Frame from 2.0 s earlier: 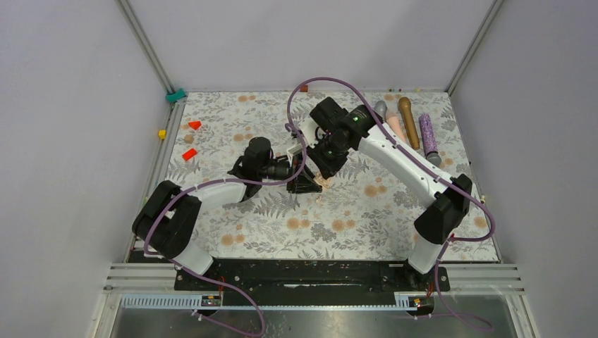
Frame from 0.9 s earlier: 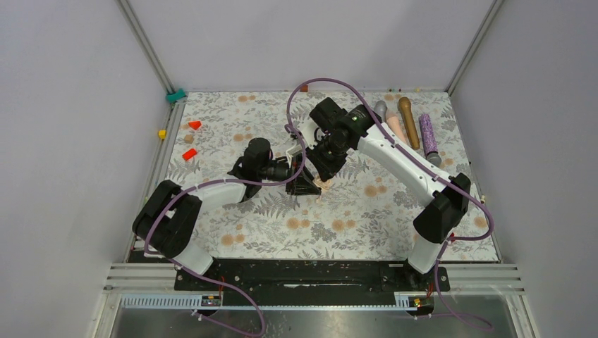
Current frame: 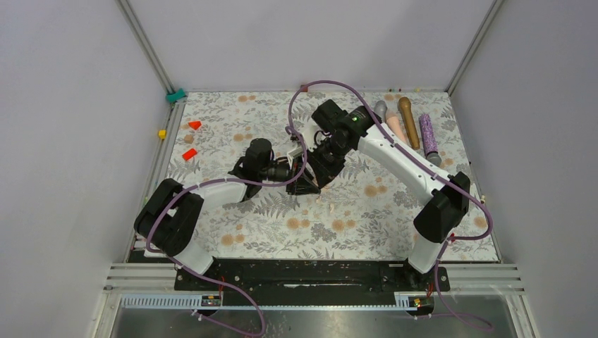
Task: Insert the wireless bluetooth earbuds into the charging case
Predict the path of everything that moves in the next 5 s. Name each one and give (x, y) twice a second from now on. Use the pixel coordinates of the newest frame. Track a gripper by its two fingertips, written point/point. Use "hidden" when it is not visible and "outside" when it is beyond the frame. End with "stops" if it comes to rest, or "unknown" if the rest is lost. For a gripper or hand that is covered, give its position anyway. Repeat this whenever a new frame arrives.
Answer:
peach charging case: (322, 185) (323, 187) (324, 190) (324, 193) (329, 203) (324, 212) stops
robot's left gripper: (321, 187)/(321, 191) (316, 178)/(316, 182) (315, 178)/(316, 182) (323, 196)/(322, 200) (328, 207)/(326, 212) (322, 216)/(320, 221) stops
robot's right gripper: (319, 186)/(321, 185) (342, 172)/(349, 163) (373, 175)/(381, 170) (384, 169)/(385, 160) (378, 171)/(376, 162) (378, 168)/(375, 158) (376, 173)/(372, 163) (379, 180)/(373, 170) (381, 180)/(376, 171) (382, 178)/(379, 173) (368, 160)/(368, 155)

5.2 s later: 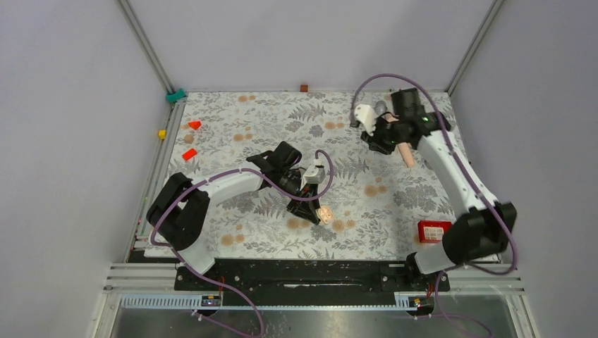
peach charging case: (323, 215) (324, 204) (328, 196) (331, 190) (331, 188) (331, 188) (331, 188) (330, 189) stops
peach earbud: hidden hidden (338, 162) (333, 171) (329, 179) (327, 182) (328, 182) (329, 185) stops
robot's left gripper: (322, 218)/(320, 222) (322, 209)/(320, 213) (326, 201)/(325, 205) (332, 191)/(330, 194) stops
robot's right gripper: (369, 149)/(371, 144) (345, 164)/(347, 162) (341, 160)/(343, 159) (338, 164)/(339, 162) (331, 178)/(332, 176) (329, 179)/(330, 177) (329, 177)/(330, 176) (330, 184)/(331, 181) stops

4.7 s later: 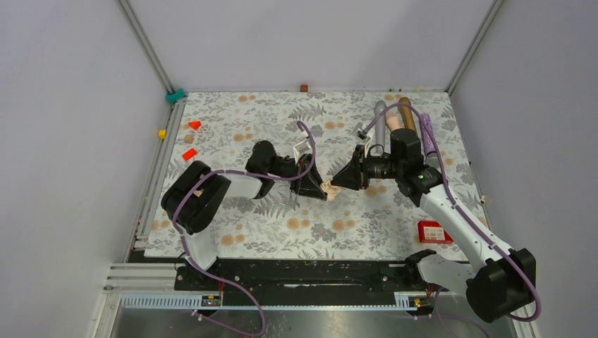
peach charging case: (330, 190) (331, 196) (326, 202) (329, 202) (331, 198) stops
robot's left gripper: (330, 193)/(328, 197) (329, 199)/(328, 203) (324, 206)/(323, 211) (327, 205)/(325, 209) (330, 201)/(329, 205) stops
robot's right gripper: (331, 182)/(332, 179) (332, 185)/(334, 183) (334, 189)/(335, 186) (330, 191)/(332, 189) (330, 188)/(331, 186) (330, 190)/(331, 187) (330, 192)/(331, 189) (330, 192)/(331, 189) (328, 190)/(330, 187) (328, 191)/(329, 189) (327, 194)/(329, 189)

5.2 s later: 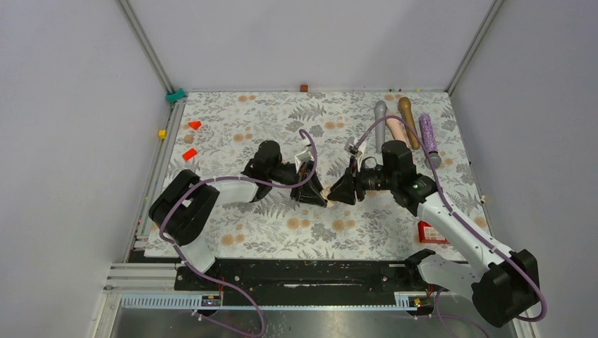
peach charging case: (328, 196) (312, 180) (292, 165) (277, 166) (270, 167) stops
peach earbud: (326, 194) (311, 178) (292, 163) (277, 163) (271, 164) stops
robot's left gripper: (329, 200)/(328, 204) (321, 193)/(319, 197) (293, 168)/(293, 174) (271, 169)/(272, 175) stops
robot's right gripper: (327, 197)/(330, 189) (333, 188)/(339, 162) (329, 180)/(341, 159) (328, 187)/(337, 165) (319, 202)/(328, 180) (324, 201)/(329, 177) (320, 193)/(326, 169) (313, 194)/(320, 170) (315, 191)/(330, 177) (314, 199)/(331, 190) (319, 202)/(333, 191)

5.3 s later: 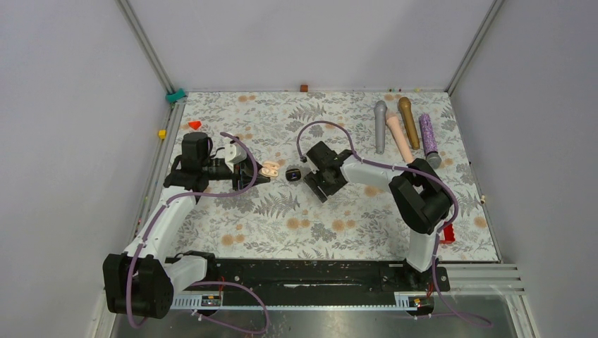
peach charging case: (269, 170) (269, 170) (269, 170) (269, 170) (269, 170) (269, 170) (268, 171) (268, 171) (268, 171) (273, 168) (282, 163)
peach earbud: (270, 167) (270, 167) (270, 167) (270, 167) (270, 167) (270, 167) (269, 168) (269, 168) (269, 168) (274, 165) (282, 160)
robot's left gripper: (270, 172)/(270, 178) (270, 172)/(270, 178) (269, 172)/(270, 178) (269, 172)/(270, 178) (269, 172)/(270, 178) (269, 172)/(270, 178) (269, 173)/(270, 179) (269, 173)/(270, 179) (269, 173)/(270, 179) (269, 172)/(270, 178) (278, 166)/(280, 171)
robot's right gripper: (323, 199)/(337, 187) (329, 194)/(342, 184) (317, 184)/(326, 173) (331, 184)/(331, 170) (337, 196)/(330, 180) (330, 188)/(323, 175) (331, 193)/(323, 186) (328, 194)/(323, 189) (327, 193)/(324, 190) (331, 180)/(330, 177) (344, 159)/(344, 154)

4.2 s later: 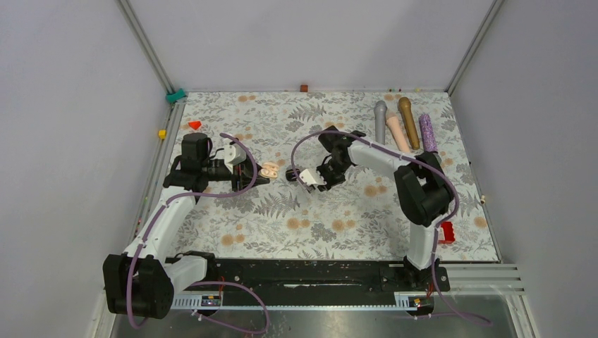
peach charging case: (268, 171) (277, 166) (289, 159) (301, 159) (310, 162) (311, 162) (311, 163) (310, 165) (310, 167) (309, 164) (296, 154)
peach earbud: (269, 168) (278, 163) (289, 156) (301, 156) (310, 160) (311, 160) (311, 160) (310, 162) (310, 164) (309, 161) (296, 151)
robot's left gripper: (269, 173)/(270, 179) (270, 166)/(272, 171) (288, 165)/(290, 169) (306, 168)/(308, 172) (309, 169)/(310, 173) (310, 168)/(312, 172) (310, 170)/(311, 173) (309, 171)/(311, 175) (308, 174)/(310, 178) (308, 170)/(310, 174) (296, 158)/(298, 162)
robot's right gripper: (327, 189)/(324, 185) (341, 180)/(341, 176) (343, 146)/(344, 141) (336, 154)/(336, 149) (327, 164)/(327, 159) (324, 164)/(324, 160) (322, 165)/(322, 161) (321, 167)/(321, 163) (320, 171)/(320, 167) (321, 178)/(320, 168) (344, 148)/(350, 136)

